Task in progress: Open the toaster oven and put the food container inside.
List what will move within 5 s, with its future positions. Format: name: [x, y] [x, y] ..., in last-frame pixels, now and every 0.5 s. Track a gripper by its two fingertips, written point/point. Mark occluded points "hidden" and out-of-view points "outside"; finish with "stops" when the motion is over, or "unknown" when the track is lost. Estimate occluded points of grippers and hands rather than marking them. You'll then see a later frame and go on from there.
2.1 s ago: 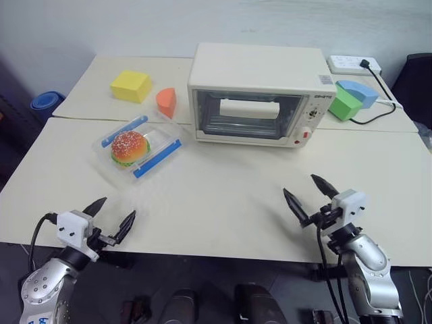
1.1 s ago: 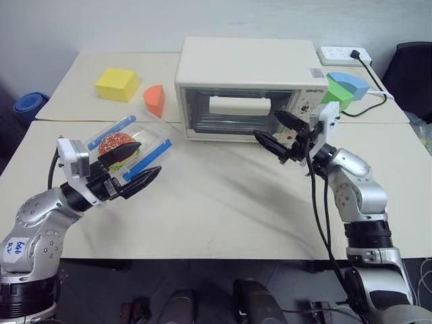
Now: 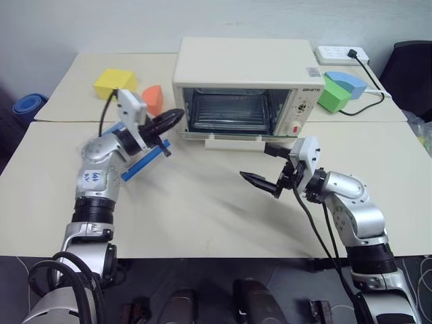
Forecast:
clear food container with blue latches: [126, 147] [131, 146] [135, 146] [137, 145] [135, 146] [128, 146] [128, 143] [161, 146] [219, 153] [236, 151] [240, 151]
toy hamburger: hidden [122, 149] [126, 148] [128, 147] [126, 147] [120, 149] [119, 145] [149, 144] [203, 148] [221, 146] [226, 146]
glass oven door with white handle: [235, 138] [238, 156] [237, 164] [239, 164] [238, 164] [233, 163] [236, 164] [239, 164] [240, 164] [240, 164] [244, 165]
white toaster oven: [246, 90] [252, 91] [255, 92] [258, 93] [257, 92] [250, 91] [252, 91] [257, 91] [259, 92] [259, 92] [265, 93]
left gripper: [182, 110]/[184, 113] [192, 146]/[194, 148] [168, 167]/[176, 170] [48, 184]/[79, 186] [76, 168]/[89, 169] [102, 156]/[104, 160] [96, 148]/[97, 152] [122, 140]/[123, 143] [180, 138]/[180, 141] [204, 132]/[205, 135] [183, 167]/[185, 171]
right gripper: [252, 144]/[240, 172] [288, 175]/[269, 201] [301, 154]/[278, 179] [267, 147]/[251, 182] [265, 153]/[251, 187] [270, 157]/[255, 189] [277, 156]/[260, 187] [300, 162]/[278, 191] [323, 173]/[296, 199] [322, 175]/[293, 199] [270, 187]/[263, 197]

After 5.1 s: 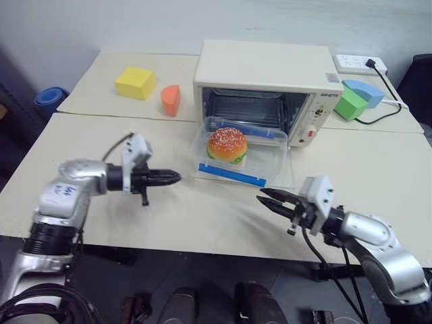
clear food container with blue latches: [240, 151] [244, 137] [248, 121] [242, 128] [245, 123] [247, 121] [244, 119] [241, 109] [241, 107] [238, 110] [236, 112]
toy hamburger: [227, 146] [231, 132] [236, 115] [230, 125] [232, 120] [234, 119] [232, 116] [229, 104] [229, 101] [226, 106] [223, 109]
glass oven door with white handle: [244, 165] [242, 162] [240, 159] [238, 161] [239, 159] [240, 157] [238, 157] [236, 157] [234, 157] [231, 157] [229, 158]
white toaster oven: [266, 93] [264, 91] [263, 90] [260, 89] [261, 88] [262, 86] [260, 86] [258, 85] [256, 85] [252, 85] [248, 86]
left gripper: [179, 174]/[181, 178] [207, 150]/[209, 153] [213, 125]/[215, 128] [202, 150]/[204, 152] [208, 144]/[210, 146] [209, 141]/[212, 144] [211, 142]/[213, 144] [212, 126]/[215, 129] [206, 127]/[209, 134] [182, 142]/[188, 161] [164, 153]/[173, 180]
right gripper: [260, 189]/[257, 196] [255, 165]/[254, 167] [251, 144]/[250, 147] [255, 161]/[254, 163] [259, 152]/[257, 154] [254, 149]/[253, 151] [255, 147]/[254, 149] [254, 134]/[252, 136] [256, 135]/[254, 137] [267, 157]/[265, 159] [267, 175]/[266, 178]

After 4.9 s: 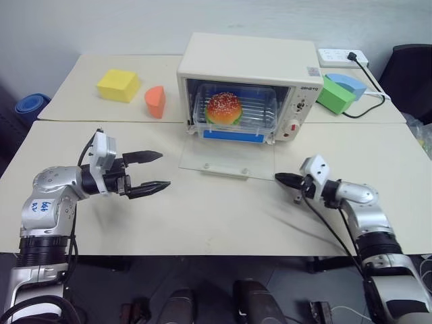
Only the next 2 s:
toy hamburger: [223, 109] [225, 103] [227, 96] stops
glass oven door with white handle: [229, 158] [233, 136] [236, 113] [236, 107] [237, 106]
left gripper: [163, 155]/[171, 183] [161, 149]/[171, 175] [159, 145]/[170, 171] [155, 153]/[166, 178] [137, 174]/[148, 200]
right gripper: [275, 174]/[275, 177] [268, 141]/[267, 145] [270, 106]/[268, 110] [272, 110]/[270, 113] [290, 153]/[288, 155]

